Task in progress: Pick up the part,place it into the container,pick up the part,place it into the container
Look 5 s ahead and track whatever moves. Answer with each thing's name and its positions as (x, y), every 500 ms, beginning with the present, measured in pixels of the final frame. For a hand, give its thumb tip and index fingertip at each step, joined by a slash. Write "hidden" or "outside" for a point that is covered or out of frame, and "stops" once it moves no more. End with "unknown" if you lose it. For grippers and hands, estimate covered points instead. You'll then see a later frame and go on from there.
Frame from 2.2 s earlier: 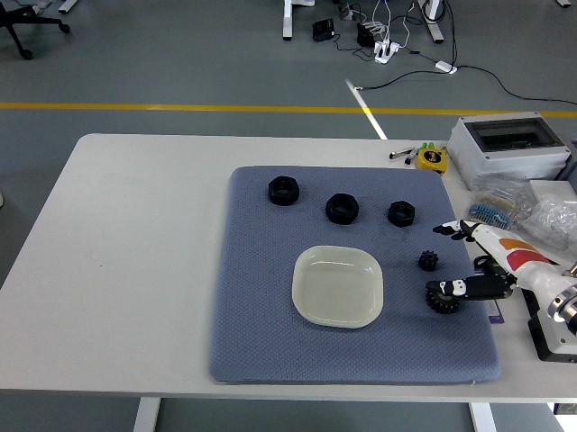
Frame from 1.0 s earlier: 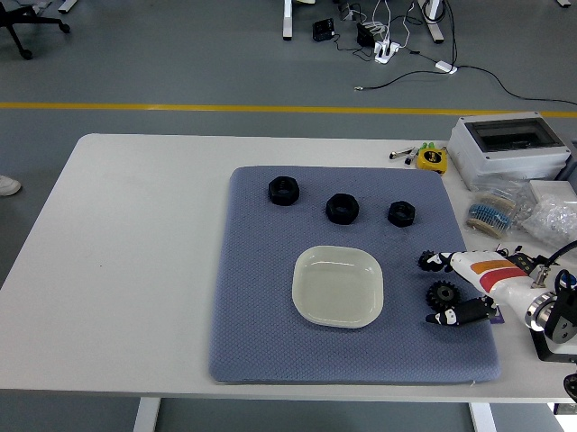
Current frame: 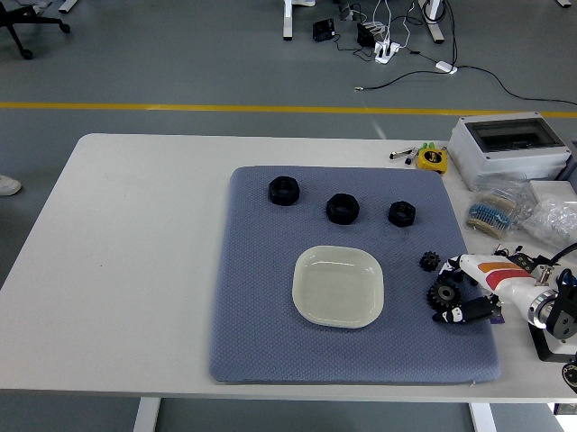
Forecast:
large black gear: (444, 296) (442, 294) (423, 276) (394, 260) (367, 270) (336, 284) (333, 290) stops
small black gear: (429, 261) (429, 260) (411, 251) (374, 234) (358, 227) (359, 226) (359, 226) hidden hidden hidden hidden
white and black robot hand: (433, 318)/(438, 280) (433, 310)/(437, 278) (414, 293)/(418, 260) (385, 278)/(389, 243) (359, 288)/(361, 253) (329, 303)/(329, 267) (329, 304)/(322, 263) (329, 296)/(317, 243) (332, 290)/(325, 237) (340, 287)/(338, 236) (365, 272)/(369, 227)
human hand on the left: outside outside outside outside outside outside outside (49, 78)/(51, 91) (87, 78)/(89, 85) (107, 72)/(108, 77) (55, 70)/(55, 76)
human hand with bracelet on the right: outside outside outside outside outside outside outside (260, 112)/(267, 127) (371, 194)/(377, 207) (372, 180)/(374, 194) outside

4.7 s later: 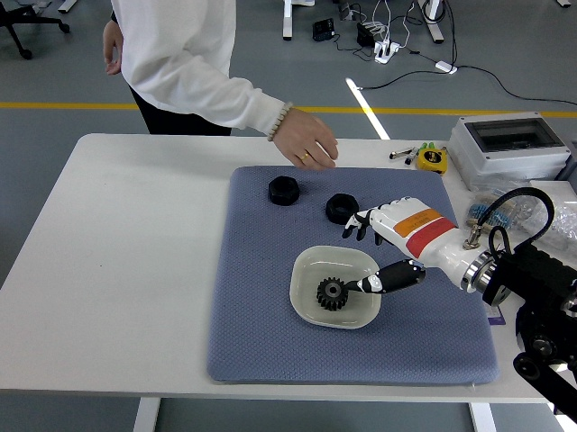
small black gear: hidden hidden (431, 256) (431, 256) (431, 256) (433, 254) (427, 244) (399, 245) (346, 273) (327, 284) (337, 283)
white and black robot hand: (344, 286)/(343, 236) (379, 263)/(386, 222) (407, 263)/(417, 229) (420, 266)/(431, 236) (421, 267)/(434, 244) (426, 261)/(435, 244) (421, 253)/(430, 234) (393, 255)/(400, 235) (340, 286)/(343, 262) (323, 299)/(323, 272) (332, 297)/(334, 272)
human hand on the left: (108, 68)/(108, 74) (20, 71)/(20, 77) outside outside outside outside outside outside outside outside outside

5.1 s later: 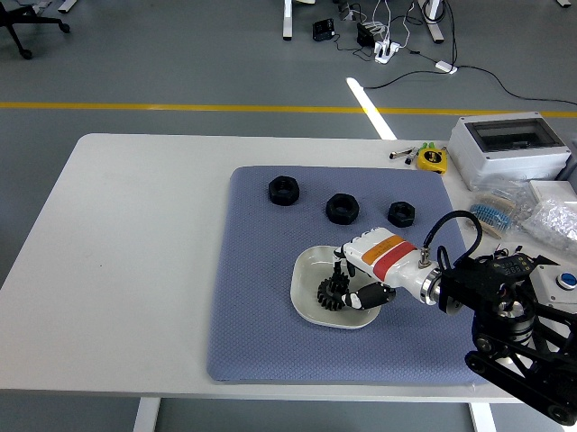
white and black robot hand: (334, 297)/(337, 272) (334, 299)/(335, 274) (331, 302)/(332, 274) (326, 298)/(326, 264) (324, 294)/(326, 260) (324, 248)/(331, 212) (364, 215)/(367, 185) (459, 190)/(446, 175) (490, 191)/(474, 185) (490, 192)/(474, 188) (498, 190)/(479, 186)

